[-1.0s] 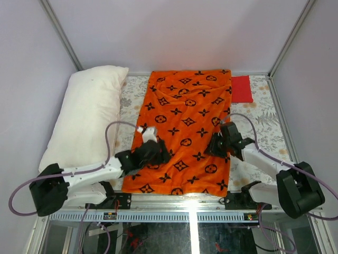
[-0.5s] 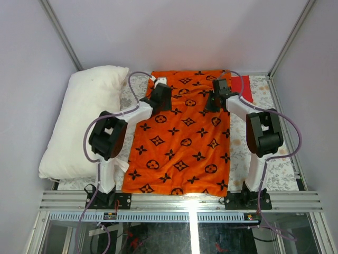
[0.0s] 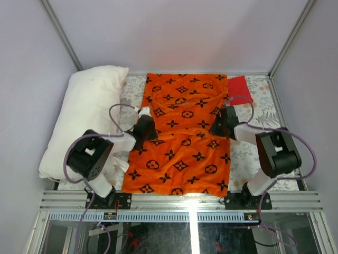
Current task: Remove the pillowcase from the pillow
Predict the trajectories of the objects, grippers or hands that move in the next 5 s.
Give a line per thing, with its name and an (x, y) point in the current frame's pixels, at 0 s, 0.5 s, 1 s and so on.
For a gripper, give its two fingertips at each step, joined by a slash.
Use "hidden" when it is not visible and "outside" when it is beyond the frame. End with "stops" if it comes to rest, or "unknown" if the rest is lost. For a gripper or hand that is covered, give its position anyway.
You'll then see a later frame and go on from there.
red cloth: (238, 91) (241, 93) (245, 95) (248, 98) (252, 100) (256, 103) (259, 105) (263, 108) (265, 110) stops
robot's left gripper: (156, 134)/(156, 134) (152, 110)/(166, 107) (143, 99)/(156, 94) (149, 111)/(159, 104) (143, 110)/(154, 103) (142, 110)/(154, 104) (138, 94)/(152, 88) (130, 93)/(144, 88) (126, 93)/(140, 88) stops
robot's right gripper: (209, 132)/(209, 132) (199, 105)/(206, 108) (233, 88)/(237, 91) (239, 96)/(242, 101) (263, 108)/(267, 114) (220, 89)/(227, 91) (226, 100)/(231, 102) (243, 87)/(248, 91) (199, 78)/(210, 80) (204, 83)/(215, 85) (205, 78)/(216, 79)

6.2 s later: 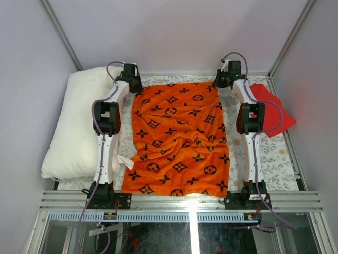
orange patterned pillowcase: (178, 140) (179, 127) (182, 101) (180, 111) (179, 127) (178, 132) (178, 133) stops
robot's left gripper: (139, 91)/(139, 91) (130, 62)/(130, 62) (128, 27)/(128, 27) (130, 62)/(131, 62) (128, 95)/(129, 95) (120, 108)/(120, 108) (126, 133)/(126, 133) (128, 128)/(128, 128) (129, 143)/(130, 143) (128, 137)/(128, 137) (129, 149)/(129, 148)
robot's right gripper: (212, 86)/(212, 86) (224, 68)/(224, 68) (239, 26)/(239, 26) (231, 65)/(231, 65) (230, 95)/(230, 95) (232, 115)/(232, 115) (228, 142)/(228, 142) (237, 118)/(237, 118) (232, 149)/(232, 149) (236, 139)/(236, 139) (231, 155)/(231, 155)

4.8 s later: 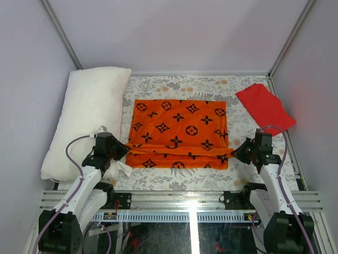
orange patterned pillowcase: (178, 135) (178, 135) (178, 135) (180, 131) (183, 124) (186, 119) (187, 119) (186, 123) stops
white pillow: (88, 126) (88, 126) (89, 126) (90, 121) (90, 118) (89, 120) stops
robot's left gripper: (129, 148)/(129, 148) (129, 148)/(129, 148) (130, 149)/(130, 149) (132, 144)/(132, 144) (138, 132)/(138, 132) (141, 127)/(141, 127) (136, 126)/(137, 126) (138, 138)/(140, 136) (143, 116)/(160, 112) (151, 125)/(169, 125) (151, 140)/(169, 140)
robot's right gripper: (232, 153)/(232, 153) (230, 156)/(230, 156) (230, 156)/(230, 156) (231, 152)/(231, 152) (234, 139)/(234, 139) (238, 133)/(238, 133) (238, 128)/(238, 128) (235, 147)/(235, 147) (237, 122)/(246, 129) (219, 129)/(228, 132) (218, 148)/(227, 150)

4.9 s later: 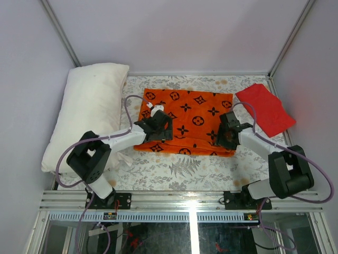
robot's left gripper: (151, 136)/(169, 136) (149, 145)/(167, 145) (161, 129)/(179, 129) (157, 139)/(174, 140) (153, 151)/(171, 152) (155, 151)/(173, 151) (161, 138)/(178, 139) (152, 145)/(169, 144) (153, 110)/(170, 107) (150, 111)/(163, 106) (135, 107)/(147, 100)
robot's right gripper: (218, 145)/(227, 148) (221, 145)/(232, 149) (206, 129)/(215, 131) (197, 145)/(206, 145) (196, 154)/(205, 154) (194, 160)/(205, 159) (185, 139)/(197, 138) (193, 152)/(204, 152) (196, 113)/(212, 115) (208, 105)/(218, 112) (221, 101)/(231, 111)

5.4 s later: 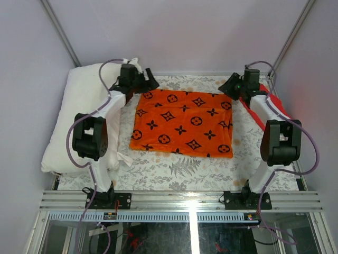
orange patterned pillowcase: (183, 124) (178, 123) (174, 122) stops
robot's left gripper: (146, 88)/(157, 85) (156, 111)/(157, 110) (140, 104)/(142, 103) (157, 96)/(158, 96) (135, 97)/(136, 96) (123, 86)/(136, 79) (130, 87)/(147, 85) (148, 78)/(160, 87) (141, 78)/(156, 84) (136, 80)/(151, 83) (132, 80)/(148, 81)
robot's right gripper: (219, 89)/(224, 93) (205, 113)/(205, 113) (224, 110)/(224, 110) (196, 98)/(196, 98) (225, 104)/(225, 104) (232, 92)/(236, 95) (227, 87)/(239, 94) (227, 90)/(239, 97) (224, 94)/(234, 100) (215, 95)/(223, 98) (213, 97)/(214, 97)

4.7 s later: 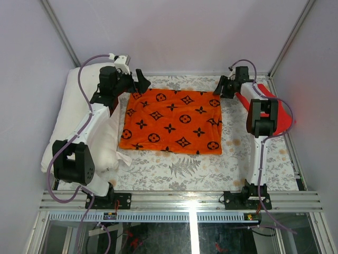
orange patterned pillowcase: (173, 121) (173, 121) (180, 116) (181, 116) (181, 116) (181, 116) (181, 116) (182, 116) (186, 117) stops
robot's left gripper: (133, 80)/(149, 82) (132, 80)/(148, 81) (135, 84)/(152, 86) (137, 87)/(154, 88) stops
robot's right gripper: (213, 94)/(220, 97) (214, 97)/(214, 97) (220, 88)/(220, 88) (228, 101)/(231, 103) (220, 113)/(224, 115) (220, 115)/(225, 118) (222, 119)/(222, 119) (225, 117)/(225, 117) (230, 120)/(230, 120) (227, 119)/(230, 121) (228, 118)/(228, 118)

